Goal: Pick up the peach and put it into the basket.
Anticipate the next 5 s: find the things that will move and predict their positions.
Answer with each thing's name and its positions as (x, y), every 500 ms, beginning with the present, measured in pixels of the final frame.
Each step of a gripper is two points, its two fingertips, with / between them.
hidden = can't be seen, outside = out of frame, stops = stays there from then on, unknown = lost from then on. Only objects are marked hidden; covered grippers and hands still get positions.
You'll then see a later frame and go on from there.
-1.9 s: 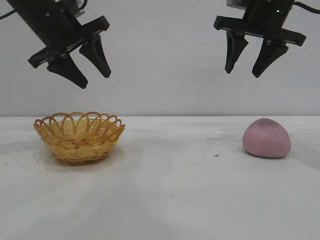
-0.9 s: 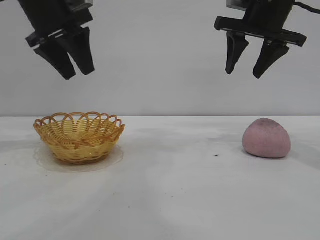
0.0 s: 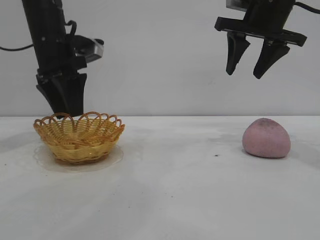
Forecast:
yellow wicker basket: (79, 137) (91, 132) (112, 96) (146, 105) (163, 128) (165, 136) stops
robot's left gripper: (67, 121)/(76, 120) (69, 133)/(71, 133) (76, 83)/(76, 83) (101, 102)/(101, 102) (120, 129)/(120, 129) (113, 143)/(133, 130) (93, 134)/(124, 118) (28, 113)/(54, 114) outside outside outside

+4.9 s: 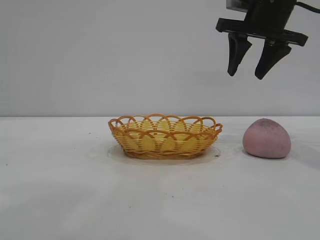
pink peach: (266, 139) (266, 139) (266, 139) (266, 139) (266, 139) (266, 139) (267, 140) (265, 133) (262, 91) (203, 78) (173, 104)
robot's right gripper: (232, 80)/(252, 83) (232, 81)/(253, 84) (236, 85)/(257, 88) (239, 75)/(260, 79) (261, 72)/(278, 74) (247, 94)/(265, 96) (253, 124)/(272, 125) (267, 138)/(267, 138) (262, 81)/(262, 81) (218, 66)/(218, 66) (173, 98)/(173, 98)

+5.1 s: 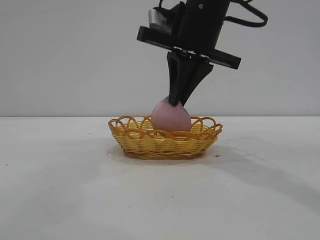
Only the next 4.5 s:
pink peach: (171, 118) (169, 131) stops
robot's right gripper: (172, 109)/(172, 109) (159, 108)/(182, 113) (240, 79)/(262, 81) (295, 78)/outside outside outside stops

